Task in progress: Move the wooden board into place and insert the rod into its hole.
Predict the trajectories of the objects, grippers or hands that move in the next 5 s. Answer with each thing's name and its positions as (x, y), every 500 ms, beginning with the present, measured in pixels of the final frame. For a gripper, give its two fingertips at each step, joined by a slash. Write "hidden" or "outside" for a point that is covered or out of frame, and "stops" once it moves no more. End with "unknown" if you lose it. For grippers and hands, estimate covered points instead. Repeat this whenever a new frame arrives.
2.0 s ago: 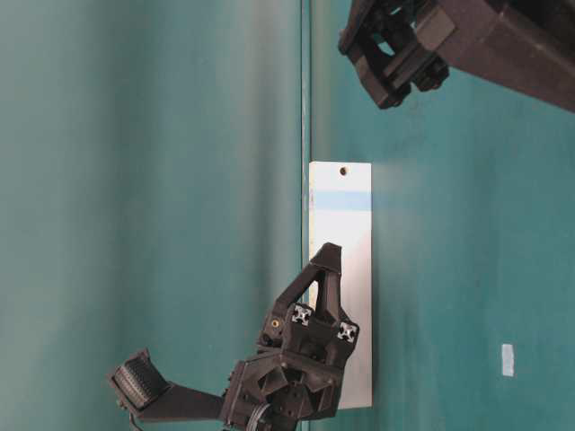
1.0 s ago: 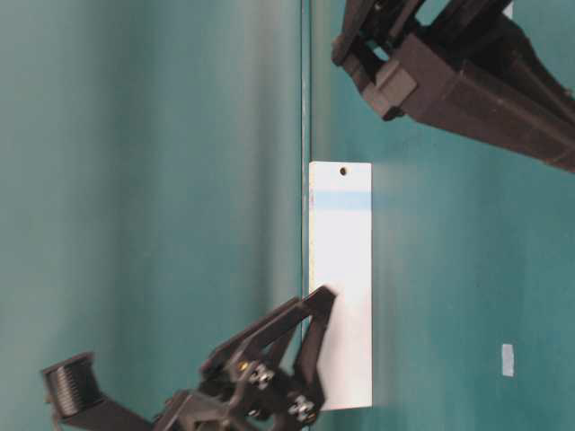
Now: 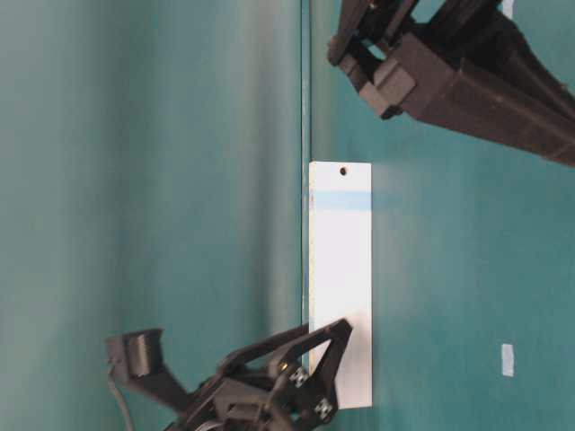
white wooden board with blue stripe: (341, 286) (341, 286) (335, 280) (304, 247) (353, 197) (423, 176) (434, 177) (447, 184) (463, 195) stops
left gripper: (348, 322)/(310, 326) (374, 307)/(338, 313) (364, 298)/(348, 301) (337, 265)/(322, 270) (396, 220)/(379, 226) (475, 199)/(456, 207) (482, 205)/(464, 212) (494, 212)/(475, 218) (509, 220)/(489, 225) stops

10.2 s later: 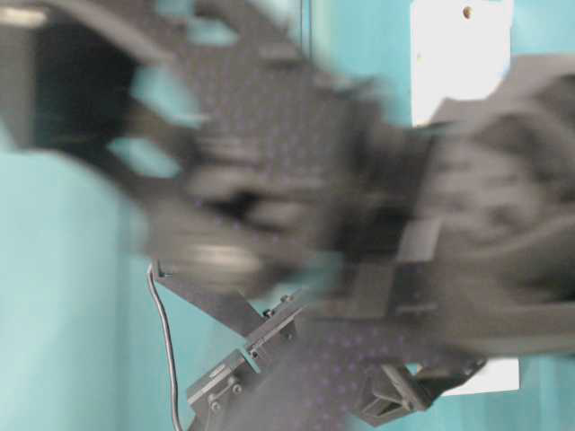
white wooden board with blue stripe: (465, 197) (465, 197) (465, 197) (465, 196) (465, 194) (466, 193) (466, 191) (466, 189) stops
small wooden rod: hidden (462, 305) (312, 171) (288, 110) (267, 52) (283, 34) (325, 44) (367, 53) (391, 60) (401, 61) (404, 57)
right gripper: outside (467, 348)/(473, 325) (296, 202)/(307, 183) (271, 136)/(283, 121) (250, 71)/(262, 60) (265, 49)/(278, 41) (307, 59)/(321, 50) (348, 68)/(363, 59) (372, 75)/(388, 66) (382, 78)/(399, 68) (387, 74)/(404, 63)

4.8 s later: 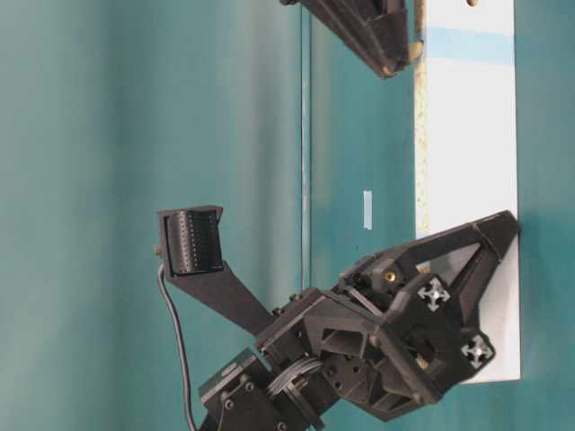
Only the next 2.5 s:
small wooden rod: (403, 58) (406, 54) (402, 44) (405, 47) (411, 52) (417, 46)
right gripper: (386, 75)/(403, 65) (388, 71)/(406, 61) (380, 54)/(398, 44) (384, 60)/(402, 50) (393, 68)/(410, 58) (399, 56)/(417, 47)

